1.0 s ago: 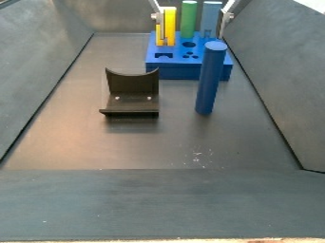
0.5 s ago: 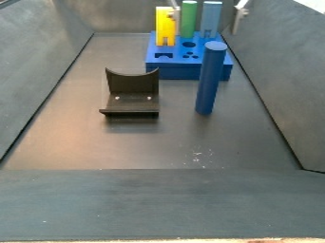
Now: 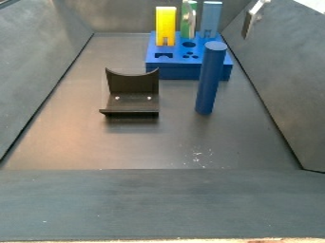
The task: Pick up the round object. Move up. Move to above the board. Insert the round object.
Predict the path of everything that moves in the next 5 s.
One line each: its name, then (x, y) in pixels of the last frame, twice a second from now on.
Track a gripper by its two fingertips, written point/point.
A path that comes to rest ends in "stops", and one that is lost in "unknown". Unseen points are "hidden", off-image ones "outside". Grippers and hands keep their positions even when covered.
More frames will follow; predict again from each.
dark blue cylinder: (210, 78) (210, 78) (208, 77) (207, 74) (211, 62) (214, 48) (216, 28) (218, 15) (218, 5) hidden hidden
gripper: (195, 38)/(240, 38) (188, 66)/(229, 66) (200, 67)/(218, 67) (199, 63)/(217, 63) (203, 57)/(221, 57) (206, 30)/(226, 30) outside outside outside outside outside

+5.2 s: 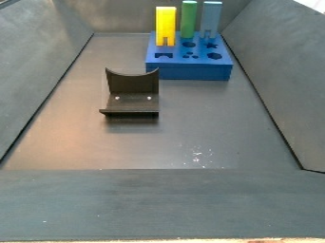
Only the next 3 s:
dark blue cylinder: hidden hidden (191, 1) (191, 9) (192, 17) (193, 21) (194, 21)
gripper: outside outside outside outside (186, 1)/(200, 2) (188, 6)/(202, 6) (187, 12)/(200, 13)

